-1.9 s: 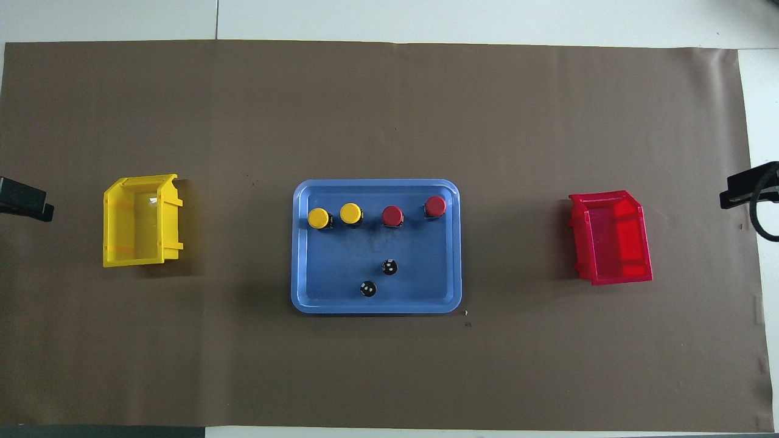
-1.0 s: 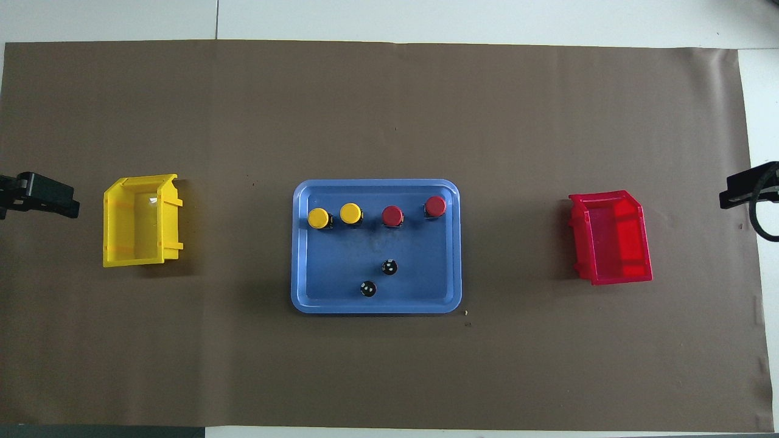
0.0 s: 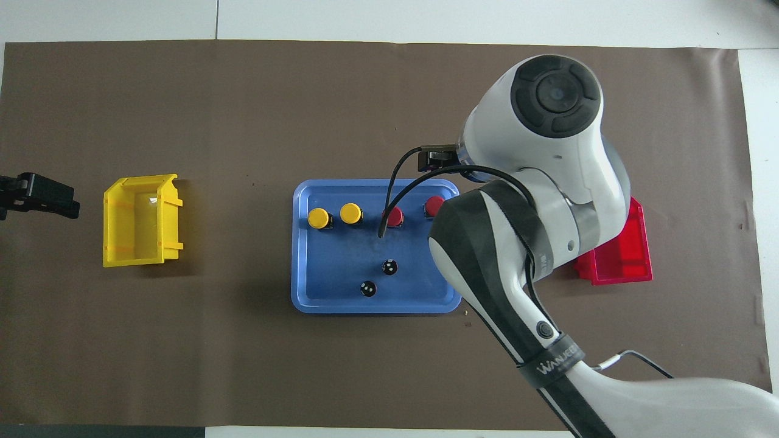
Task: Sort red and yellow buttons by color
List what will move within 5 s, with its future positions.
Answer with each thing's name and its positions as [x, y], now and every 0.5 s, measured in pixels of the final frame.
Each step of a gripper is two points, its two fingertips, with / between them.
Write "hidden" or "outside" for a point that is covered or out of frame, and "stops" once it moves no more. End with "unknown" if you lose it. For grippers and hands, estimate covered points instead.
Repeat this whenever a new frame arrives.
yellow button: [320, 219] [320, 219] [320, 219] [320, 219] [320, 219] [320, 219] hidden hidden [183, 190] [139, 195] [138, 206]
red button: [435, 207] hidden hidden hidden hidden [510, 188] [600, 222] [623, 243] [618, 255] [615, 262] [615, 262]
robot's left gripper: [69, 209]/[0, 212] [69, 209]/[0, 212] [120, 211]/[54, 215] [255, 217]/[200, 224] [322, 214]/[275, 221] [328, 211]/[287, 217] [330, 216]/[296, 222] [331, 219]/[313, 223] [261, 198]/[238, 202] [138, 193]/[116, 194] [140, 208]/[119, 210]
robot's right gripper: [492, 168]/[438, 167] [465, 192]/[420, 193] [458, 199]/[421, 200] [452, 202]/[423, 204] [446, 201]/[426, 202] [548, 175]/[524, 179] [646, 215]/[624, 218] [641, 235]/[620, 238] [630, 246]/[610, 249] [629, 254]/[605, 258] [640, 244]/[613, 249]

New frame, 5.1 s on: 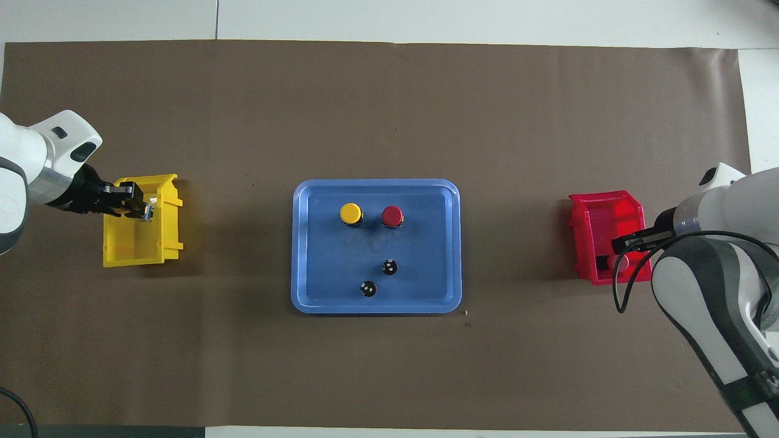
yellow button: [138, 208] [138, 225] [139, 233] [141, 235] [141, 236] [141, 236] [141, 236] [141, 236] hidden [141, 236] [141, 236]
red button: [393, 217] [393, 217] [393, 217] hidden hidden hidden hidden hidden hidden [610, 184] [611, 205]
robot's left gripper: [136, 208]/[116, 210] [138, 224]/[118, 225] [146, 234]/[127, 236] [148, 237]/[129, 238] [148, 236]/[129, 237] [150, 234]/[126, 236] [142, 227]/[116, 229] [169, 207]/[122, 216] [339, 222]/[293, 238] [366, 215]/[325, 230] [364, 210]/[334, 221]
robot's right gripper: [645, 238]/[617, 244] [567, 191]/[533, 196] [429, 186]/[394, 185] [405, 197]/[372, 197] [408, 201]/[377, 202] [409, 207]/[379, 208] [408, 211]/[381, 211] [403, 205]/[385, 206] [524, 166]/[503, 169] [635, 173]/[616, 176] [623, 198]/[604, 202]

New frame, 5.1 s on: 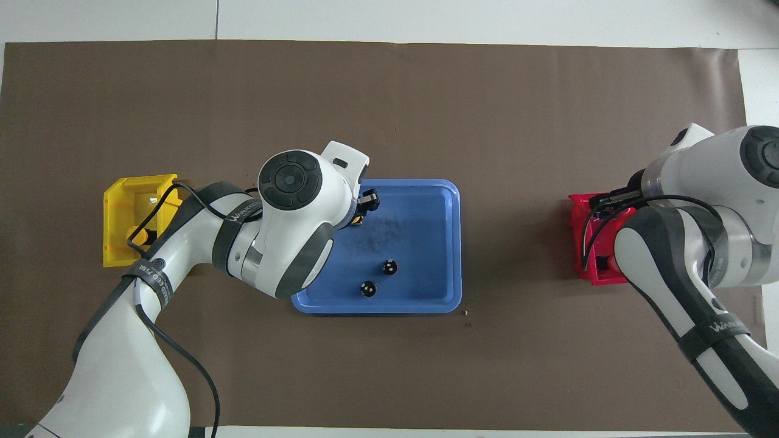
yellow button: [352, 214] [313, 205] [247, 188] [140, 181] [116, 198] [133, 206] stops
robot's left gripper: [361, 209]/[335, 219] [359, 207]/[340, 214] [266, 182]/[242, 187] [128, 169]/[103, 170] [120, 193]/[98, 197] [137, 203]/[116, 207] [145, 204]/[124, 208] [146, 202]/[126, 206] [146, 202]/[126, 206] [147, 201]/[121, 207] [133, 187]/[92, 196]
robot's right gripper: [621, 199]/[602, 203] [614, 206]/[596, 210] [617, 210]/[596, 214] [625, 207]/[595, 213] [675, 188]/[623, 199] [741, 191]/[677, 203] [772, 188]/[704, 198] outside/[715, 197] outside/[726, 197] stops

